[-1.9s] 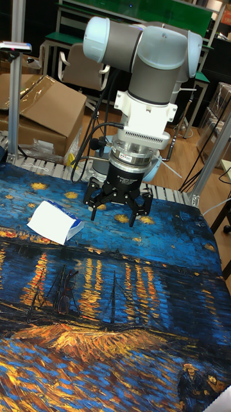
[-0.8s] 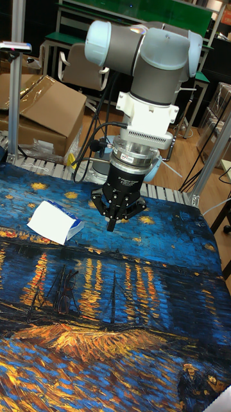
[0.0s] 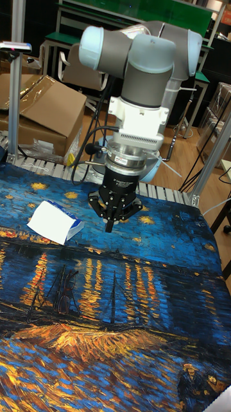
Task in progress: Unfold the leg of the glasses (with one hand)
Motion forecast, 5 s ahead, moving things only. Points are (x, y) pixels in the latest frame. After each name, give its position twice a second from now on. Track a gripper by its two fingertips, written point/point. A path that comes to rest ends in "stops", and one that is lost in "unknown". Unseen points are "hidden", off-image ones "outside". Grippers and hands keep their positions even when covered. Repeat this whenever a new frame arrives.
black two-finger gripper: (107, 231)/(110, 232) (104, 232)/(107, 232) (104, 234)/(107, 235) (104, 237)/(107, 237) (101, 241)/(104, 241) (95, 245)/(98, 245) (93, 248)/(96, 248) (93, 247)/(96, 248) (91, 245)/(94, 245) (86, 239)/(89, 240) (78, 243)/(81, 244)

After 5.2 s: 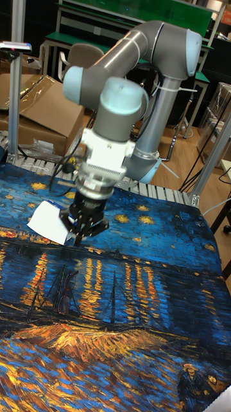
black two-finger gripper: (75, 245)/(78, 246) (70, 257)/(73, 258) (65, 269)/(68, 269) (63, 274)/(66, 274) (63, 275)/(67, 276) (63, 279)/(71, 279) (60, 284)/(69, 284) (61, 287)/(70, 288) (62, 291)/(70, 292) (62, 295)/(70, 295) (62, 298)/(71, 298)

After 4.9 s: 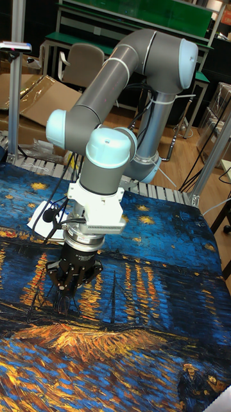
dark red-framed glasses: (67, 292) (67, 292) (66, 293) (66, 293) (66, 292) (64, 290) (62, 288) stops
black two-finger gripper: (62, 297)/(71, 297) (62, 299)/(69, 300) (61, 301)/(68, 302) (63, 302)/(67, 302) (65, 299)/(68, 300) (65, 294)/(68, 294) (65, 288)/(68, 288) (65, 284)/(68, 285) (59, 286)/(69, 286) (58, 289)/(68, 289) (58, 293)/(66, 293)

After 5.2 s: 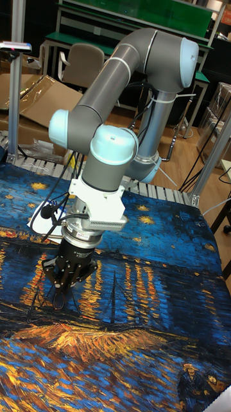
dark red-framed glasses: (62, 288) (62, 289) (62, 289) (62, 283) (61, 275) (60, 267) (62, 263) (65, 263) (71, 259) (78, 250) (80, 242)
black two-finger gripper: (59, 294)/(65, 295) (59, 294)/(64, 295) (60, 295)/(63, 295) (61, 286)/(64, 287) (62, 275)/(65, 276) (64, 264)/(67, 265) (67, 261)/(70, 262) (73, 265)/(75, 266) (78, 262)/(81, 263) (83, 252)/(86, 252) (86, 241)/(89, 242)

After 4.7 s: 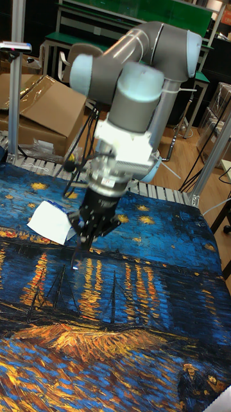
dark red-framed glasses: (79, 248) (81, 238) (81, 242) (81, 254) (81, 264) (80, 272) (80, 278) (80, 282) (82, 284) (83, 286) (84, 287)
black two-finger gripper: (84, 249)/(87, 250) (87, 236)/(90, 237) (89, 239)/(92, 240) (91, 249)/(94, 250) (92, 258)/(96, 259) (93, 267)/(96, 267) (93, 273)/(96, 273) (93, 276)/(96, 277) (92, 276)/(97, 277) (91, 277)/(97, 277) (90, 277)/(98, 277)

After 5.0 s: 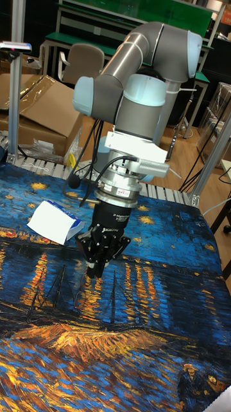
dark red-framed glasses: (84, 287) (84, 287) (84, 287) (86, 285) (87, 284) (88, 282) stops
black two-finger gripper: (90, 277)/(98, 277) (88, 277)/(97, 277) (87, 277)/(96, 276) (87, 274)/(98, 274) (85, 266)/(94, 266) (83, 257)/(88, 258) (80, 248)/(83, 249) (88, 249)/(91, 249) (96, 250)/(99, 251) (108, 256)/(111, 257) (109, 261)/(112, 262)

